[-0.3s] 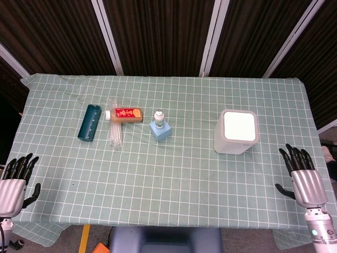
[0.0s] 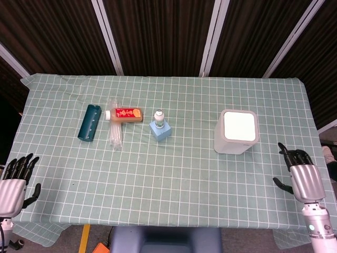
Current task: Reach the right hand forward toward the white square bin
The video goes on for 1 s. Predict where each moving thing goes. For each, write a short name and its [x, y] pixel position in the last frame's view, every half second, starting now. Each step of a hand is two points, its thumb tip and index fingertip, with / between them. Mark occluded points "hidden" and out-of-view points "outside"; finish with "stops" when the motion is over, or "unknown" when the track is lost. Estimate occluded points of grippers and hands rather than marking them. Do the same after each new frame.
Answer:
right robot hand: [274, 179]/[279, 143] [259, 162]/[258, 130] [250, 164]/[245, 131]

